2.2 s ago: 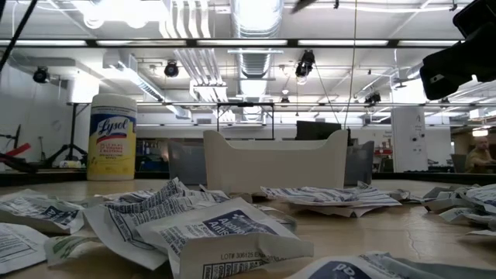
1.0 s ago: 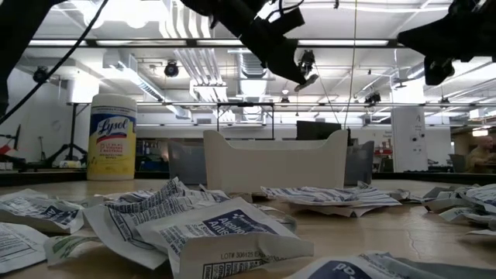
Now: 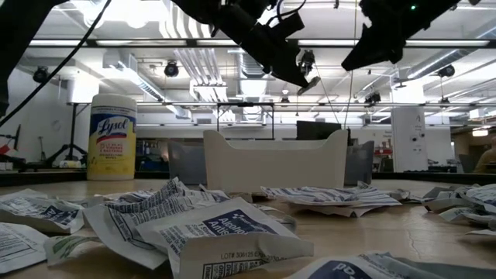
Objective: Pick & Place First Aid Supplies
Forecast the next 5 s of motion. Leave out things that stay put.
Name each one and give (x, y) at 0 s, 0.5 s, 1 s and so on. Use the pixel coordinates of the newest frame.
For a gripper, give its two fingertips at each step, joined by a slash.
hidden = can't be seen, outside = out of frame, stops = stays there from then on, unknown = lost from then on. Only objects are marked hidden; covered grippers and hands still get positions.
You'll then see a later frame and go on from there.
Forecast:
robot's left gripper: (307, 83)/(307, 83) (311, 76)/(311, 76) (312, 76)/(312, 76) (313, 74)/(313, 74) (311, 75)/(311, 75) (264, 76)/(266, 78) (221, 100)/(224, 101) (192, 93)/(195, 93) (177, 99)/(179, 99) (178, 102)/(180, 100) (183, 88)/(183, 85)
robot's right gripper: (340, 68)/(343, 71) (319, 72)/(325, 77) (313, 73)/(317, 77) (314, 76)/(315, 77) (314, 77)/(314, 77) (320, 88)/(320, 88) (316, 138)/(316, 138) (312, 153)/(313, 153) (311, 154)/(315, 156) (311, 81)/(313, 86) (353, 54)/(353, 55)

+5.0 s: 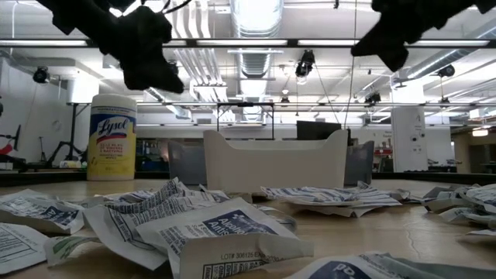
white wipe packet with fine print: (149, 221) (149, 221) (149, 221) (149, 221) (149, 221) (150, 220) (176, 217) (183, 217) stops
folded alcohol antiseptic packet: (225, 238) (225, 238) (225, 238) (225, 238) (225, 238) (226, 237) (253, 238) (260, 238) stops
green and white crumpled packet: (120, 247) (120, 247) (120, 247) (120, 247) (120, 247) (123, 247) (145, 246) (150, 246) stops
robot's left gripper: (183, 88)/(183, 85) (189, 33)/(189, 33) (187, 45)/(187, 45) (166, 92)/(166, 92) (99, 155)/(99, 155) (105, 205)/(105, 205) (118, 206)/(118, 206) (134, 193)/(134, 193) (103, 202)/(103, 202) (180, 163)/(181, 163) (192, 167)/(205, 157)
robot's right gripper: (353, 54)/(353, 55) (373, 55)/(372, 55) (388, 54)/(388, 54) (399, 33)/(399, 33) (400, 46)/(400, 46) stops

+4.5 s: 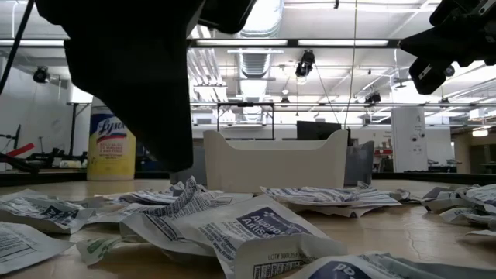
white wipe packet with fine print: (183, 217) (183, 217) (183, 217) (181, 217) (179, 218) (177, 218) (165, 219) (157, 220) (153, 205) (205, 119) (257, 33)
folded alcohol antiseptic packet: (260, 238) (260, 238) (260, 238) (260, 238) (260, 238) (259, 239) (259, 241) (256, 243) (252, 250) stops
green and white crumpled packet: (150, 246) (150, 246) (150, 246) (149, 246) (148, 246) (146, 247) (139, 248) stops
robot's left gripper: (180, 163)/(181, 163) (192, 167)/(205, 157) (195, 189)/(212, 181) (185, 194)/(205, 185) (182, 194)/(205, 183) (177, 204)/(197, 196) (177, 207)/(192, 201) (186, 219)/(188, 218) (199, 193)/(199, 193) (214, 140)/(214, 140) (270, 18)/(270, 18)

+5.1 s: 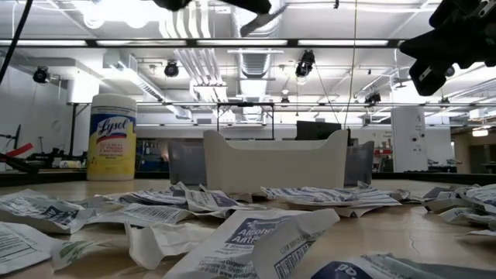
white wipe packet with fine print: (262, 20) (254, 48) (235, 103) hidden hidden hidden hidden hidden hidden hidden hidden
robot's left gripper: (267, 7)/(267, 7) (259, 41)/(259, 41) (239, 102)/(239, 102) (223, 130)/(223, 130) (220, 152)/(220, 152) (221, 161)/(221, 161) (215, 137)/(215, 137) (182, 74)/(186, 65) (138, 62)/(140, 43) (65, 93)/(73, 61) (37, 110)/(65, 85)

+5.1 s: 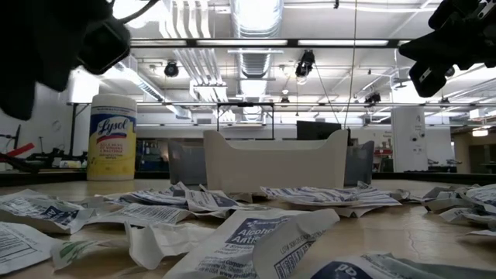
blue and white antiseptic packet: (37, 212) (37, 212) (39, 212) (48, 212) (57, 211) (23, 211) (56, 107) (108, 76) (159, 70) (210, 64) (212, 87)
white packet with barcode: (139, 215) (139, 215) (140, 214) (145, 210) (150, 207) (143, 212) (137, 213) stops
robot's left gripper: (16, 114)/(48, 91) outside/(11, 174) outside/(7, 211) (5, 226)/(21, 219) (23, 223)/(23, 223) outside (0, 96)/(0, 96) (143, 9)/(143, 9) (177, 27)/(177, 27) (207, 70)/(207, 70) (209, 92)/(209, 92)

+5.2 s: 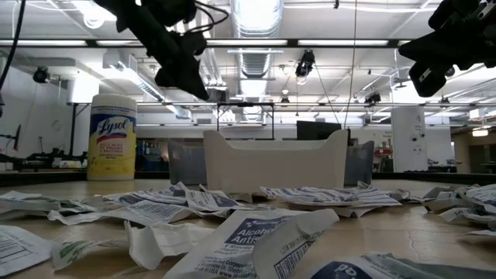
blue and white antiseptic packet: (212, 95) (221, 121) (222, 139) hidden hidden hidden hidden hidden hidden hidden hidden
robot's left gripper: (207, 99)/(207, 99) (215, 124)/(215, 124) (216, 139)/(216, 139) (207, 156)/(207, 156) (212, 161)/(212, 161) (210, 163)/(211, 162) (204, 149)/(207, 147) (175, 79)/(179, 75) (118, 64)/(125, 59) (67, 120)/(74, 118) (25, 183)/(30, 183)

